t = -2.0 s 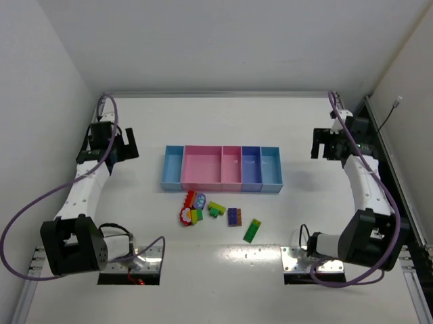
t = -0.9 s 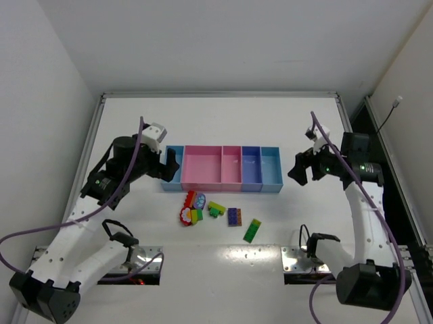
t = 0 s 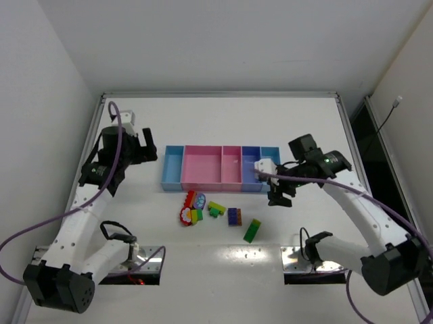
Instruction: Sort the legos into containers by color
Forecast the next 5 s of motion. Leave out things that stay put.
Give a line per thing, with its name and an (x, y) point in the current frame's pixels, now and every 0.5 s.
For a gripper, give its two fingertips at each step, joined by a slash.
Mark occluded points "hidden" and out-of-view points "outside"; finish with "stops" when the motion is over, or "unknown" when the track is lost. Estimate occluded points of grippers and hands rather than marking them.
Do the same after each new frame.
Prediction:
flat green lego plate: (252, 231) (252, 231) hidden hidden hidden hidden hidden hidden (227, 138) (221, 111) (210, 114)
small lime lego brick: (255, 225) hidden hidden hidden hidden hidden hidden hidden (229, 146) (220, 121) (210, 124)
robot's left gripper: (129, 150)/(154, 148) (115, 143)/(141, 136) (114, 138)/(139, 133) (114, 138)/(140, 132) (115, 137)/(140, 133) (114, 138)/(139, 133) (114, 139)/(139, 134) (128, 150)/(152, 147) (155, 149)/(169, 150) (181, 144)/(189, 150) (196, 125)/(202, 130)
robot's right gripper: (268, 204)/(267, 185) (256, 223)/(246, 212) (259, 237)/(247, 228) (254, 235)/(242, 227) (255, 238)/(243, 230) (258, 240)/(245, 233) (251, 236)/(244, 232) (220, 214)/(217, 206) (221, 138)/(225, 135) (217, 109)/(219, 112) (203, 111)/(205, 114)

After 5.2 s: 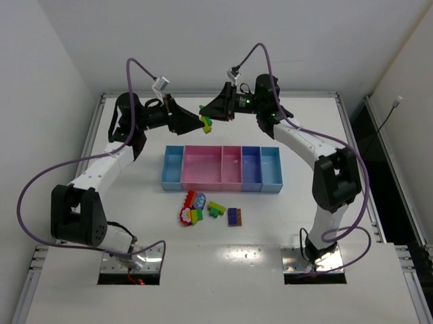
flat green lego plate: (206, 115) (204, 112) (204, 112) (212, 111) (235, 124) (265, 152) (271, 162) (273, 161) (271, 178) stops
small lime lego brick: (206, 125) (203, 121) (203, 121) (198, 124) (185, 131) (168, 144) (166, 148) (170, 150) (172, 149) (172, 149) (175, 165)
robot's left gripper: (199, 117)/(204, 123) (201, 117)/(206, 123) (203, 119)/(205, 121) (198, 124)/(200, 125) (185, 126)/(189, 127) (161, 140)/(169, 140) (161, 145)/(169, 146) (166, 146)/(173, 147) (167, 144)/(174, 145) (167, 145)/(175, 146) (168, 152)/(179, 154)
robot's right gripper: (200, 112)/(201, 115) (197, 109)/(199, 111) (197, 108)/(198, 110) (201, 113)/(203, 115) (230, 112)/(231, 115) (259, 148)/(265, 148) (264, 161)/(270, 161) (266, 160)/(273, 159) (262, 161)/(277, 160) (261, 159)/(277, 158) (261, 158)/(276, 155)

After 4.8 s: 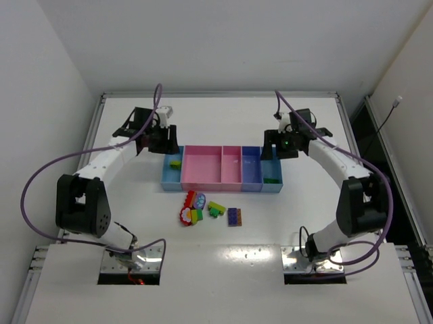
purple lego brick: (233, 217) (233, 217) (233, 217) (233, 217) (233, 217) hidden hidden hidden hidden hidden (220, 214)
brown lego plate: (238, 217) (238, 217) (238, 217) hidden hidden hidden hidden hidden hidden (237, 217) (225, 214)
robot's left gripper: (167, 149)/(179, 151) (164, 140)/(177, 141) (160, 140)/(174, 141) (147, 134)/(160, 132) (149, 134)/(162, 132) (145, 136)/(157, 132) (143, 138)/(155, 134) (142, 141)/(154, 137) (142, 141)/(153, 137) (142, 142)/(153, 138) (144, 144)/(155, 141)
robot's right gripper: (261, 158)/(277, 157) (249, 179)/(257, 168) (256, 225)/(244, 210) (243, 216)/(229, 211) (243, 219)/(229, 216) (241, 220)/(228, 217) (239, 220)/(226, 218) (239, 219)/(226, 217) (238, 219)/(229, 217) (237, 217)/(229, 216) (224, 212)/(217, 209)

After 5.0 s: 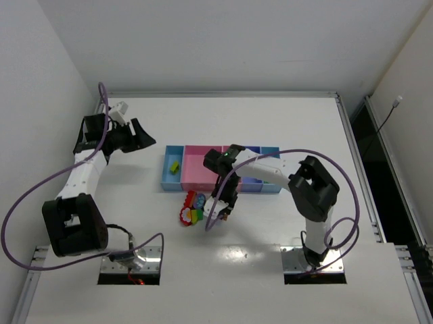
purple lego brick: (221, 214) (215, 207) (213, 200) (209, 190) (203, 192) (196, 190) (196, 188) (198, 186) (198, 186) (198, 185) (198, 182)
brown lego plate: (225, 214) (219, 212) (213, 205) (208, 195) (201, 197) (196, 194) (195, 192) (196, 190) (196, 190) (196, 191) (192, 204)
robot's left gripper: (144, 144)/(155, 141) (148, 155)/(159, 158) (146, 177)/(154, 191) (164, 193)/(163, 209) (181, 193)/(175, 207) (197, 181)/(193, 193) (200, 183)/(195, 196) (200, 186)/(195, 197) (198, 188)/(197, 191) (198, 189)/(196, 192) (193, 205)/(191, 208)
robot's right gripper: (224, 212)/(217, 209) (216, 208)/(212, 203) (211, 201)/(212, 197) (207, 188)/(208, 186) (201, 191)/(202, 190) (194, 188)/(195, 187) (195, 186)/(196, 185) (195, 184)/(197, 183) (195, 183)/(196, 183) (196, 183)/(197, 182) (197, 180)/(198, 180)

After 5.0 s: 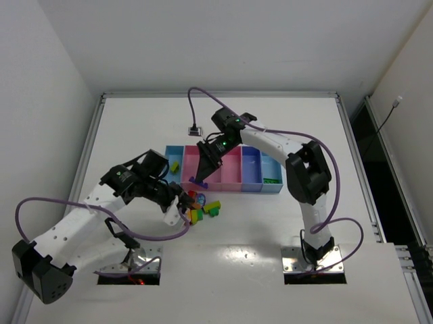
purple lego brick: (198, 182) (208, 181) (229, 175) (245, 165) (252, 159) (252, 173) stops
brown lego plate: (192, 203) (192, 204) (198, 193) (202, 183) (206, 176) (211, 173) (226, 157) (230, 161) (231, 168) (233, 174) (233, 174)
robot's left gripper: (194, 203)/(192, 206) (193, 203)/(191, 206) (200, 188)/(199, 191) (203, 181)/(203, 184) (206, 174)/(206, 178) (210, 171)/(210, 174) (228, 150)/(229, 153) (235, 153)/(238, 153) (220, 159)/(230, 160) (223, 151)/(233, 153) (192, 153)/(199, 158)
robot's right gripper: (197, 181)/(198, 181) (204, 183)/(205, 182) (231, 175)/(234, 174) (243, 162)/(249, 162) (249, 158)/(256, 158) (244, 157)/(259, 157) (257, 128)/(275, 129) (274, 122)/(292, 125) (275, 121)/(294, 124) (265, 131)/(280, 128) (255, 179)/(258, 171)

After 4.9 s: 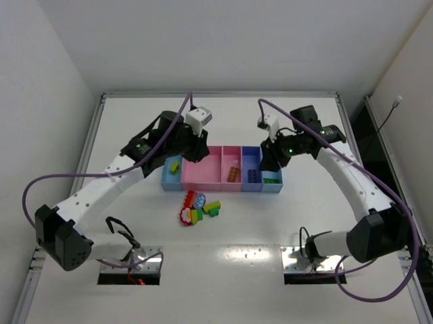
lime and green lego stack: (212, 208) (212, 208) (212, 208) (212, 208) (211, 208) (210, 209) (209, 210) (210, 212) (210, 214) (210, 211) (208, 194)
robot's left gripper: (204, 148)/(209, 152) (156, 143)/(170, 146) (140, 140)/(155, 141) (138, 143)/(152, 144) (139, 144)/(153, 145) (142, 147)/(155, 148) (143, 149)/(156, 150) (144, 150)/(157, 151) (144, 151)/(157, 151) (143, 155)/(158, 162) (147, 169)/(156, 190)
robot's right gripper: (259, 168)/(263, 162) (233, 216)/(226, 201) (222, 214)/(215, 203) (221, 208)/(215, 199) (221, 207)/(215, 198) (220, 207)/(213, 197) (216, 207)/(211, 199) (219, 212)/(212, 203) (217, 211)/(214, 207) (218, 205)/(216, 200) (226, 197)/(226, 193)

